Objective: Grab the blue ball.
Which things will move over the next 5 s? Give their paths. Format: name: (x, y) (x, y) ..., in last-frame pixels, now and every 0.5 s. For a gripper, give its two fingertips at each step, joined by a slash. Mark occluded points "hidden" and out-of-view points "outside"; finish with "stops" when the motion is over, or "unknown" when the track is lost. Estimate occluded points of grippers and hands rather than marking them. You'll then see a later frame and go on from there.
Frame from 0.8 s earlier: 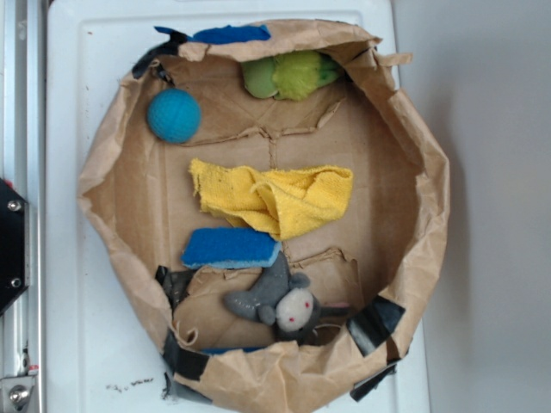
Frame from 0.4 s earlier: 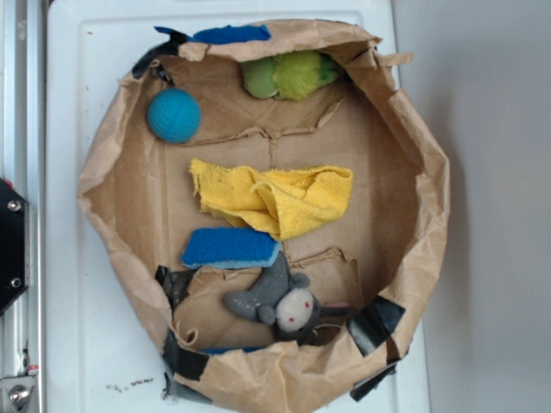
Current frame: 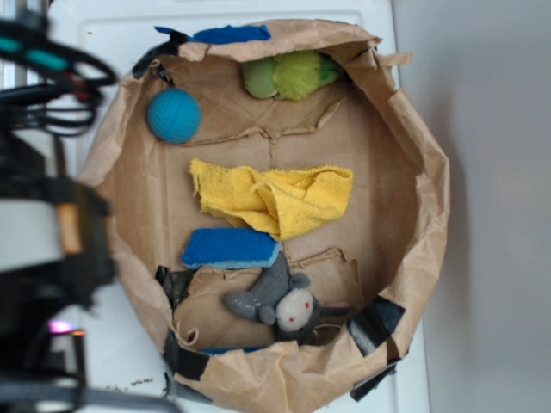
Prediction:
black robot gripper: outside outside (176, 148)/(245, 158) (181, 146)/(249, 157) (206, 137)/(268, 152) (191, 133)/(251, 147) (170, 125)/(231, 137) (174, 109)/(233, 122) (164, 100)/(222, 116) (151, 102)/(208, 119) (174, 108)/(229, 123)

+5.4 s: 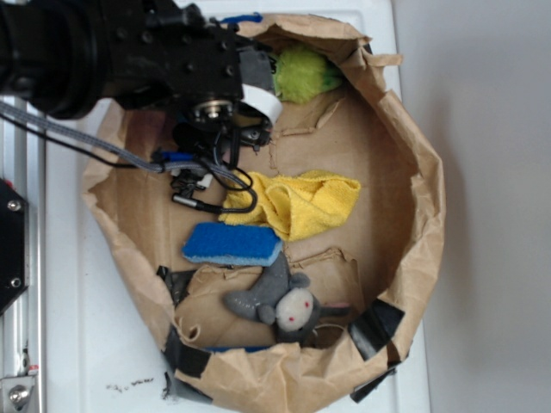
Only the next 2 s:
blue ball: hidden (198, 105) hidden hidden (163, 146)
black robot gripper: (200, 112)/(253, 127) (209, 109)/(257, 125) (207, 108)/(250, 123) (207, 97)/(250, 107) (207, 86)/(250, 90)

